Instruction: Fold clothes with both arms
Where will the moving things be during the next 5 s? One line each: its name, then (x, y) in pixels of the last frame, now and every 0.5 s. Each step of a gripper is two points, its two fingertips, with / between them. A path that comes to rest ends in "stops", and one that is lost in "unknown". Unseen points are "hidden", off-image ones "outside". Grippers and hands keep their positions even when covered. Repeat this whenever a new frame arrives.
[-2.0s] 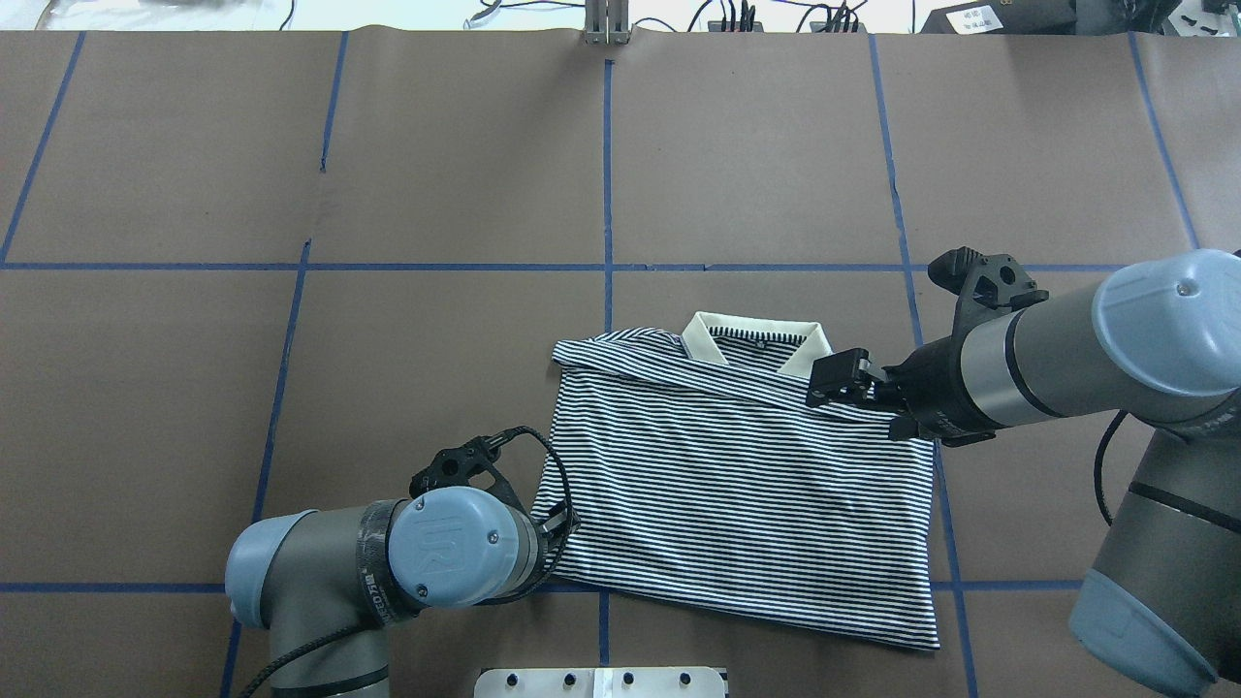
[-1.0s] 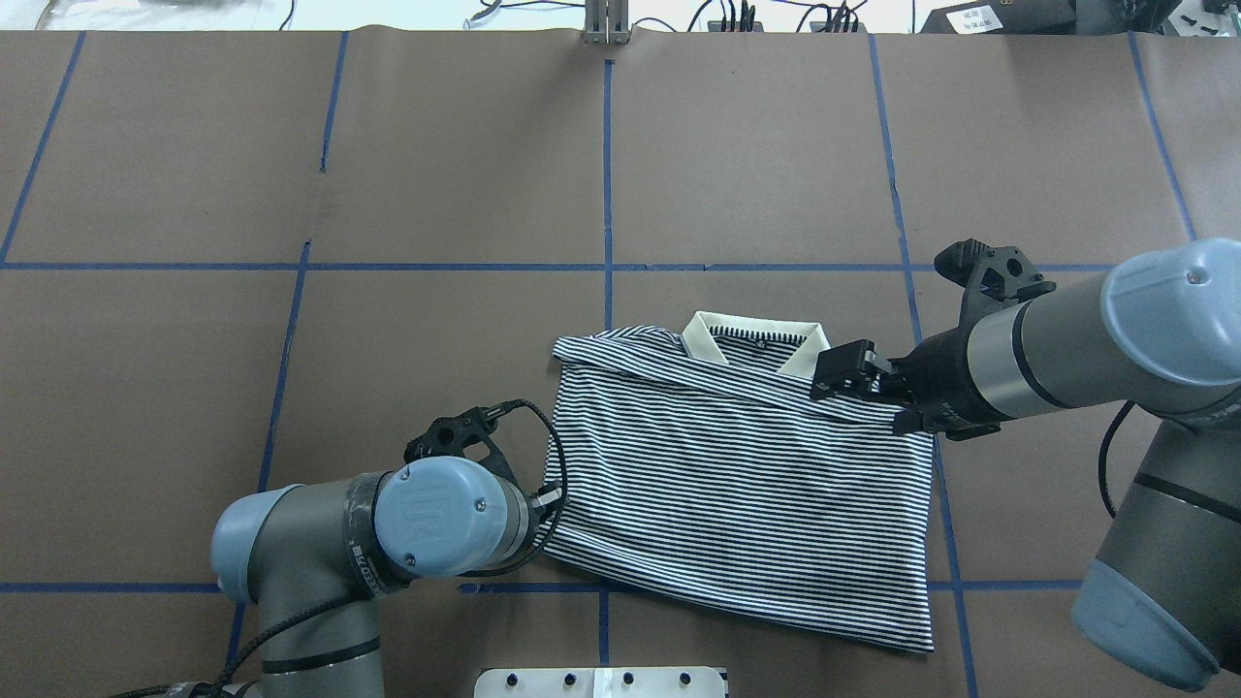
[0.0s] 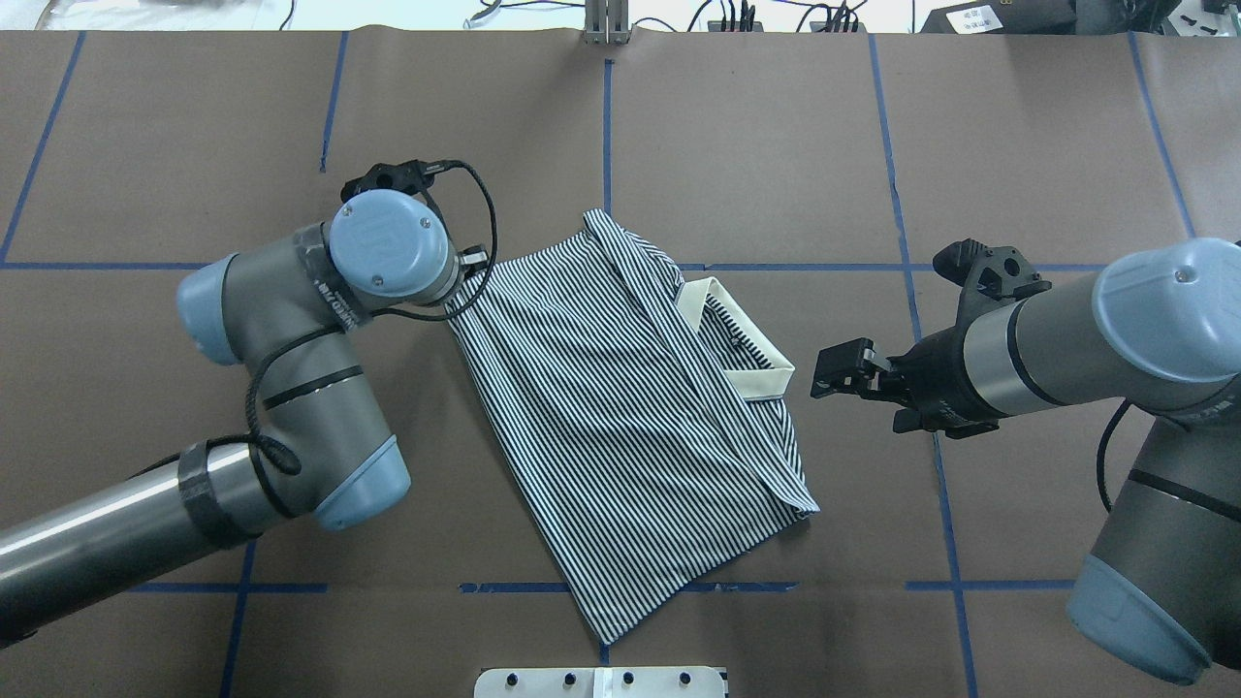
striped shirt with cream collar: (630, 417) (605, 375) (587, 345) stops
robot's left gripper: (447, 272)/(448, 272) (476, 190)/(478, 189) (490, 156)/(492, 155) (434, 123)/(489, 111) (406, 155)/(474, 141) (393, 208)/(471, 195) (390, 229)/(469, 217) stops
robot's right gripper: (816, 389)/(891, 420) (816, 389)/(890, 420) (815, 388)/(890, 419) (799, 377)/(872, 407) (748, 369)/(824, 394) (669, 424)/(748, 432) (625, 466)/(700, 462) (640, 474)/(714, 464) (663, 481)/(735, 469) (709, 473)/(781, 459) (748, 443)/(822, 425)

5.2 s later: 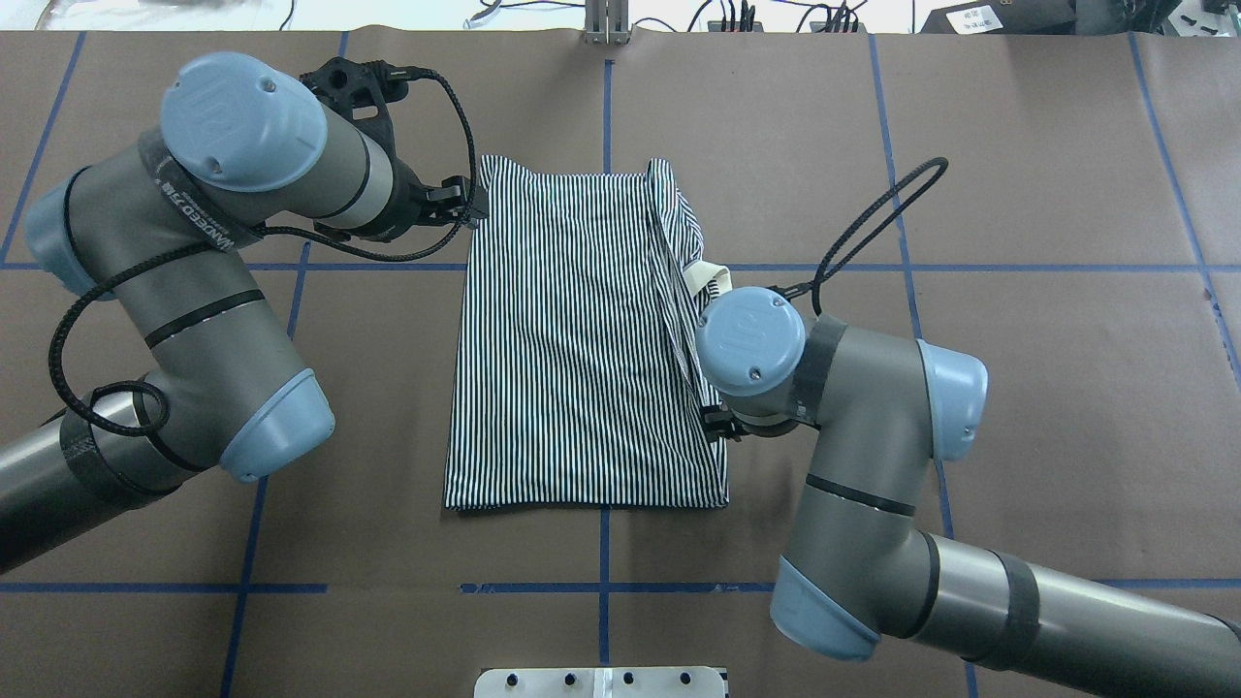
robot's right gripper: (728, 421)/(801, 403) (659, 353)/(727, 332) (660, 346)/(726, 325) (673, 347)/(738, 326) (715, 316)/(781, 293) (765, 279)/(832, 252) (687, 223)/(754, 199) (646, 222)/(710, 199) (656, 238)/(717, 214) (699, 231)/(759, 206) (743, 200)/(805, 171)

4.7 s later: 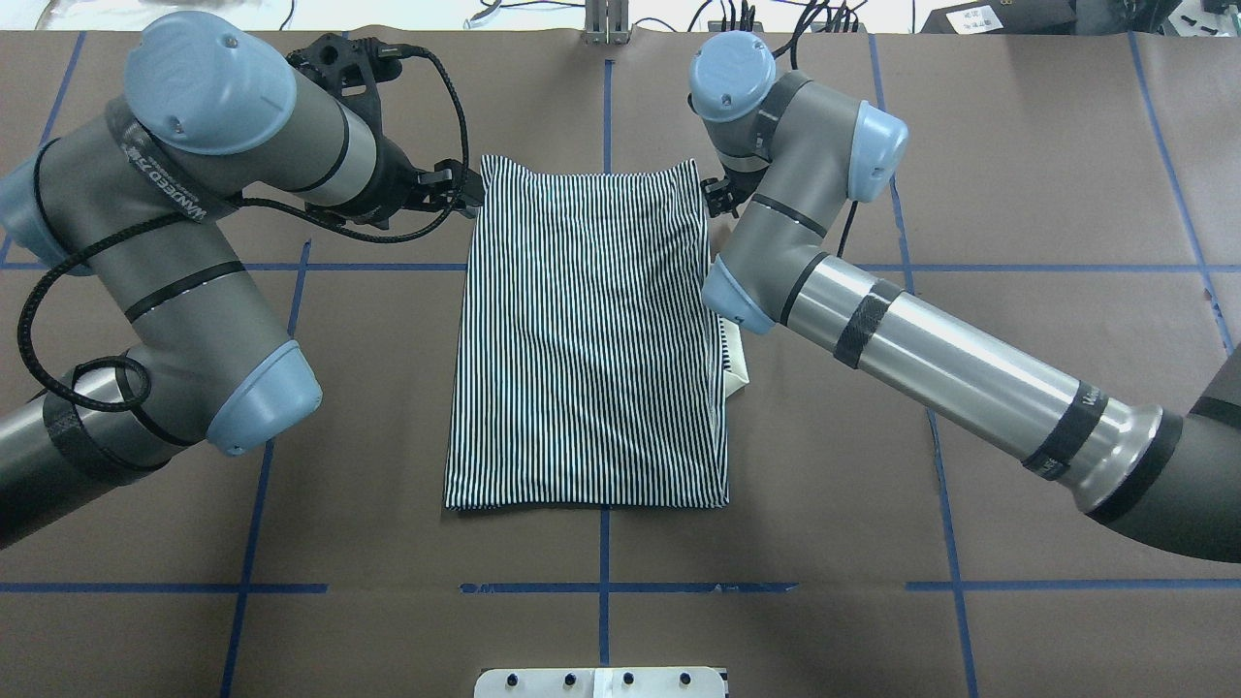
robot's left gripper: (390, 219)/(470, 209) (386, 237)/(465, 223) (411, 398)/(483, 360) (430, 513)/(498, 469) (423, 510)/(488, 468) (427, 507)/(488, 467) (441, 497)/(478, 472) (466, 484)/(467, 483) (461, 486)/(474, 478) (438, 499)/(493, 463) (435, 499)/(489, 464)
robot's right gripper: (734, 211)/(794, 184) (728, 201)/(791, 175) (715, 227)/(787, 211) (708, 248)/(781, 239) stops

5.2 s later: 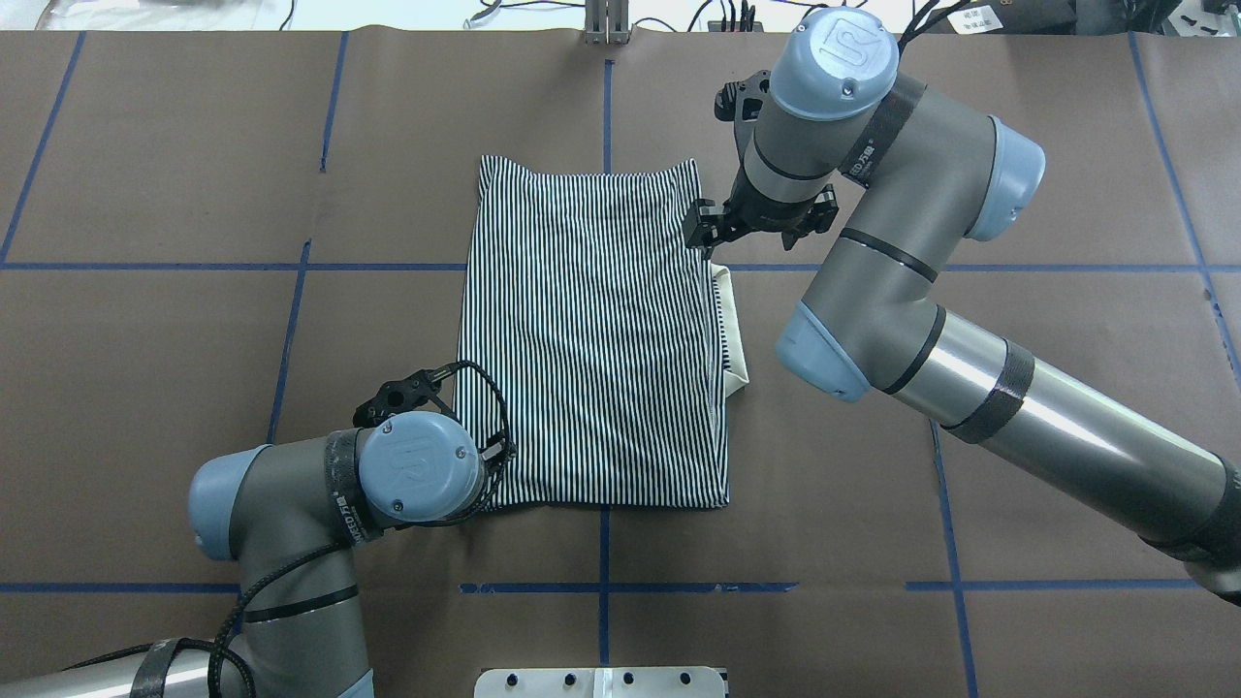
robot's left gripper: (436, 499)/(488, 465) (453, 493)/(481, 474) (470, 486)/(471, 485) (468, 479)/(470, 478) stops
robot's right gripper: (707, 252)/(781, 243) (708, 252)/(782, 243) (708, 253)/(782, 244) (703, 254)/(778, 248) (686, 296)/(763, 306) (655, 352)/(730, 378) (634, 414)/(696, 461) (637, 434)/(688, 488) (640, 456)/(690, 510) (646, 464)/(695, 517) (651, 461)/(687, 501)

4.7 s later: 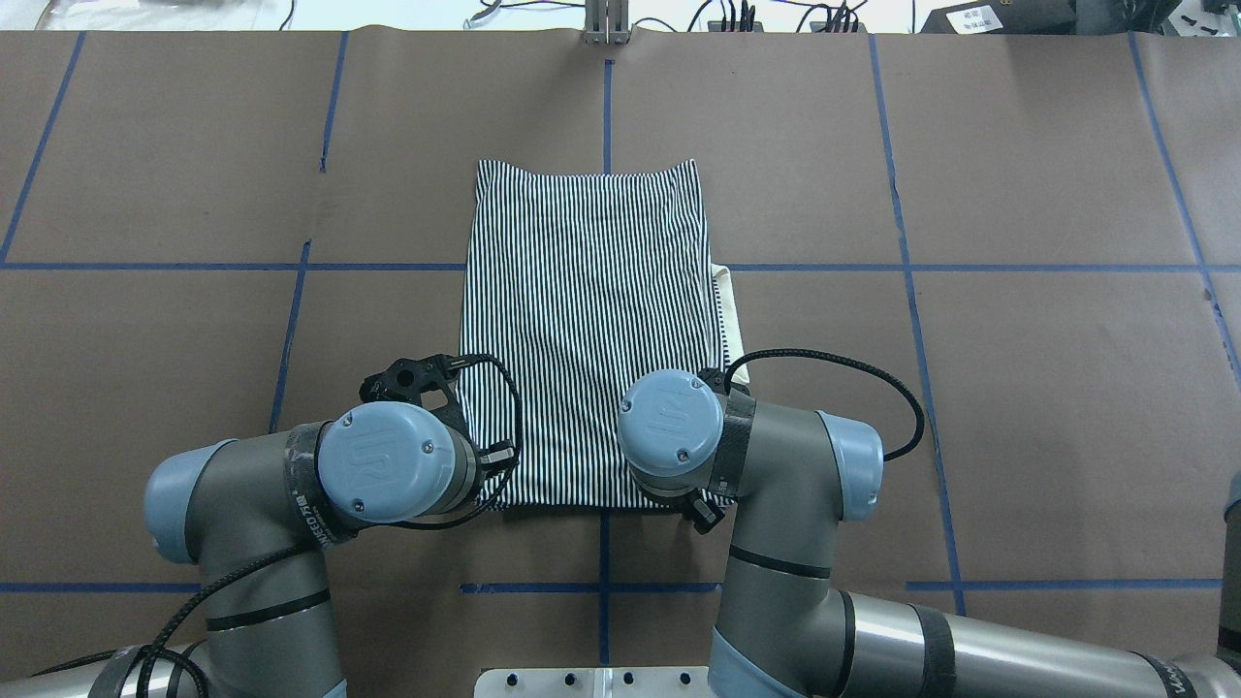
striped shirt with cream collar: (593, 341) (593, 341) (593, 341) (597, 350) (599, 393) (599, 402) (599, 380) (599, 356) (600, 324) (601, 304) (601, 304)
robot's left gripper: (469, 476)/(471, 475) (469, 474)/(470, 474) (470, 474)/(471, 474) (476, 475)/(477, 475) (486, 545)/(488, 544) (489, 568)/(490, 567) (494, 470)/(495, 469) (490, 429)/(491, 428) (479, 287)/(481, 286) (419, 195)/(448, 179) (403, 201)/(464, 169)
robot's right gripper: (647, 463)/(692, 512) (658, 468)/(675, 487) (655, 469)/(658, 472) (663, 469)/(666, 472) (672, 518)/(675, 521) (667, 510)/(670, 513) (661, 443)/(664, 446) (651, 395)/(654, 398) (634, 283)/(637, 285) (651, 186)/(675, 206) (648, 158)/(702, 198)

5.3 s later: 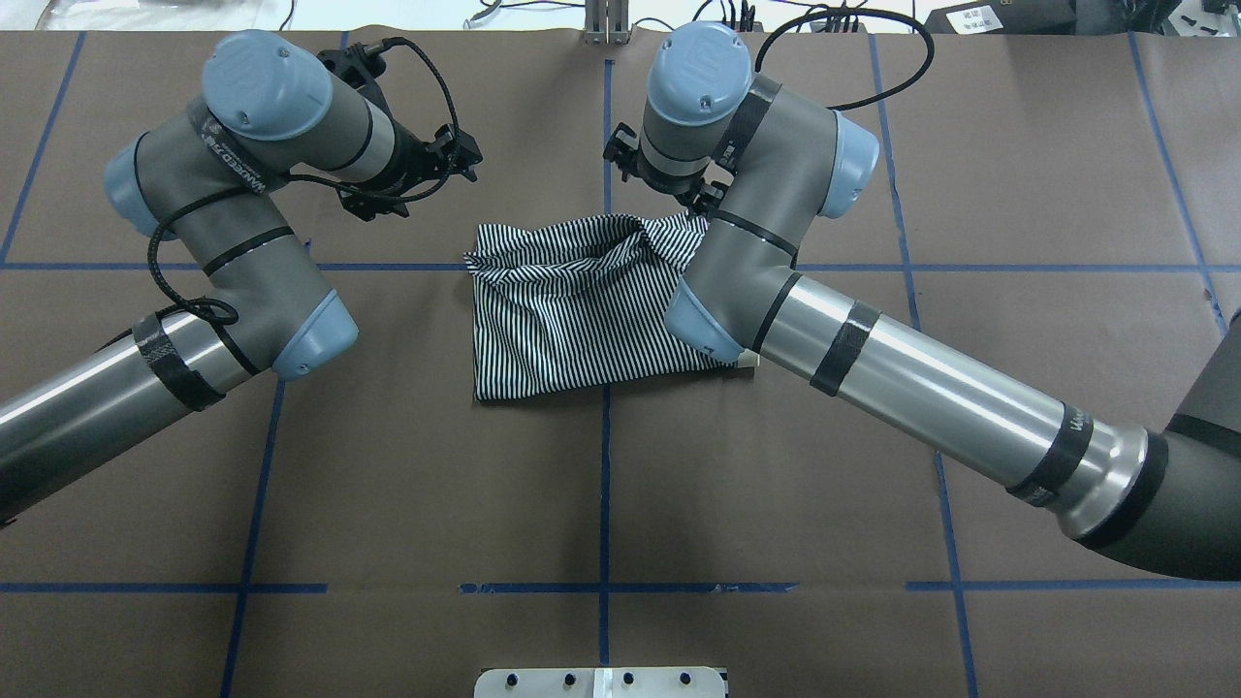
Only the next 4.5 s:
robot's left gripper: (405, 206)/(467, 175) (353, 189)/(418, 162) (345, 185)/(411, 159) (345, 184)/(410, 158) (341, 181)/(407, 155) (237, 115)/(307, 98) outside/(56, 50) outside outside outside
robot's right gripper: (628, 182)/(688, 215) (595, 255)/(664, 263) (619, 262)/(685, 254) (677, 192)/(739, 175) (711, 136)/(775, 117) (797, 77)/(871, 57) (1100, 97)/(1182, 75) outside outside outside

